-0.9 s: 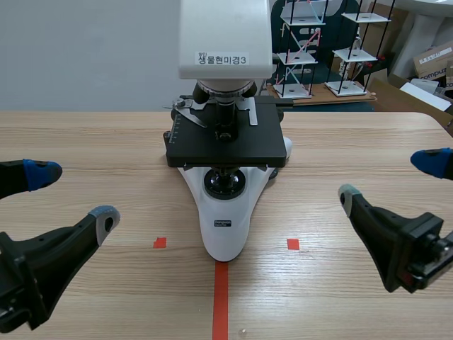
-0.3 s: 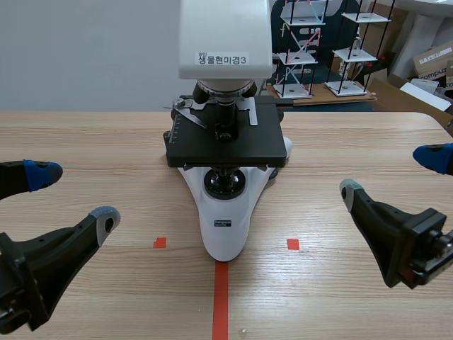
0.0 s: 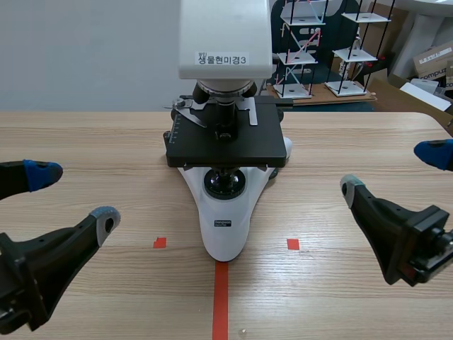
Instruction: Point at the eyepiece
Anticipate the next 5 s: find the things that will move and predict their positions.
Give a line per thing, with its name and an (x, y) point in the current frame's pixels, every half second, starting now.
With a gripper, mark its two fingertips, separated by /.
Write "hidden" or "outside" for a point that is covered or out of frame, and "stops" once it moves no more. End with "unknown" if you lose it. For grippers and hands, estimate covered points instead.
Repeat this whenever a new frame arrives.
right gripper: (417, 149)/(345, 180) (429, 124)/(356, 157) outside outside outside outside outside outside outside outside outside

